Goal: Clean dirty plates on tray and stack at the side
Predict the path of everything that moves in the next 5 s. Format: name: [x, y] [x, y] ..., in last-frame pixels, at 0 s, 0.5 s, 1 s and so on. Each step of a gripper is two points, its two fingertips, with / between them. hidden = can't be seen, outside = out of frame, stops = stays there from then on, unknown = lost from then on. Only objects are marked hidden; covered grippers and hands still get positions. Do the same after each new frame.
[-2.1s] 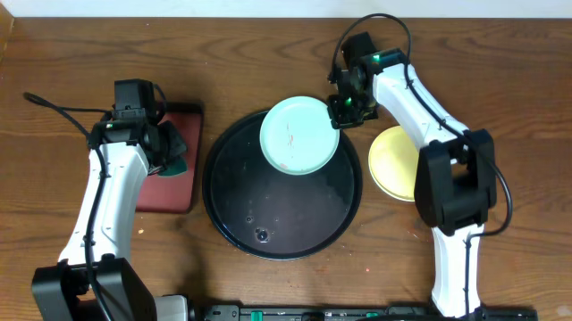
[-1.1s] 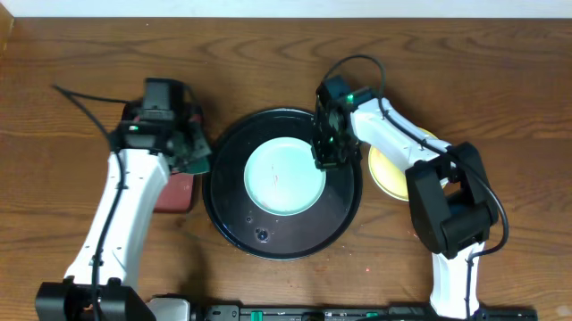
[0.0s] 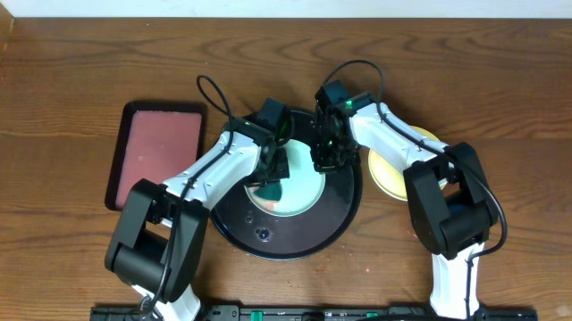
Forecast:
green sponge: [269, 185] [271, 187] [271, 190] [266, 184] [269, 176] [282, 171] [265, 193] [261, 187] [256, 181] [282, 185] [231, 150]
left gripper: [276, 182]/[263, 180] [278, 184]/[264, 183] [279, 187]/[264, 186] [273, 182]/[259, 180] [277, 175]/[263, 173] [290, 172]/[275, 169] [273, 190]/[259, 188] [268, 185]/[254, 183] [264, 180]/[249, 177] [289, 184]/[274, 181] [239, 148]/[225, 146]

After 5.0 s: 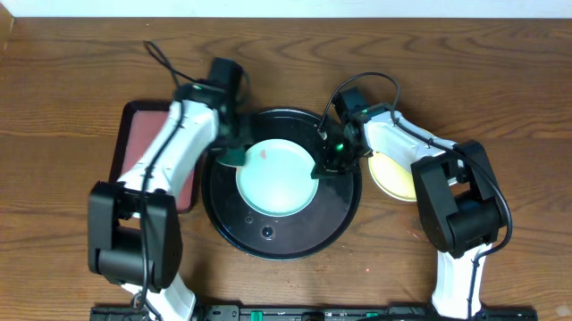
mint green plate: [277, 177] [283, 169] [296, 132] [314, 124] [330, 129] [392, 135] [429, 151] [411, 160] stops
green sponge: [231, 150] [216, 152] [216, 152] [216, 152] [197, 148] [163, 141] [154, 141] [154, 141] [153, 147] [165, 153] [168, 152]
left gripper: [239, 148]/[225, 146] [223, 150]/[210, 149] [223, 150]/[210, 149] [223, 150]/[210, 149] [204, 146]/[190, 145] [170, 139]/[155, 140] [162, 139]/[147, 141] [161, 139]/[147, 141] [160, 144]/[145, 145] [172, 149]/[158, 150] [177, 137]/[151, 140]
right gripper: [311, 174]/[316, 177] [313, 173]/[319, 177] [304, 151]/[312, 144] [316, 144]/[324, 136] [344, 148]/[351, 146] [416, 152]/[421, 157] [452, 164]/[456, 168] [437, 173]/[442, 176] [429, 147]/[440, 156] [426, 151]/[439, 158] [451, 133]/[455, 158]

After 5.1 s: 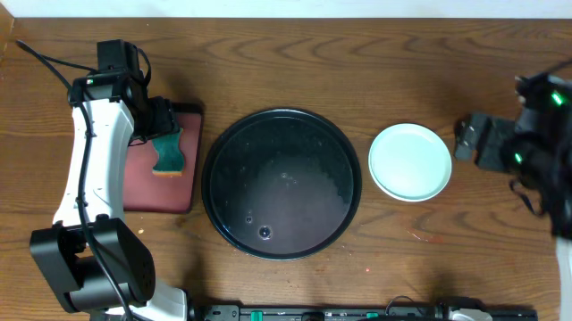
left gripper: [177, 133]/[148, 136] [177, 133]/[148, 136] [177, 133]/[148, 136] [177, 133]/[148, 136] [177, 133]/[148, 136] [177, 133]/[148, 136] [177, 133]/[148, 136] [177, 133]/[148, 136] [174, 124]/[138, 129] [181, 139]/[141, 142] [191, 161]/[147, 162]
right gripper: [459, 128]/[459, 158] [476, 161]/[474, 209] [482, 167]/[473, 218] [470, 165]/[473, 205] [446, 172]/[476, 191] [423, 178]/[478, 177] [420, 181]/[474, 179] stops

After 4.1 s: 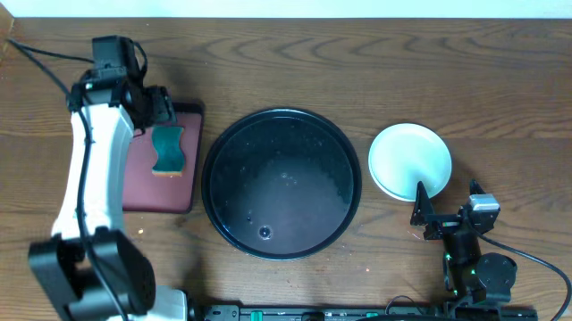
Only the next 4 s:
left gripper: [173, 121]/[136, 127] [183, 143]/[142, 146] [193, 165]/[148, 166] [200, 183]/[153, 182] [198, 180]/[148, 179] stops

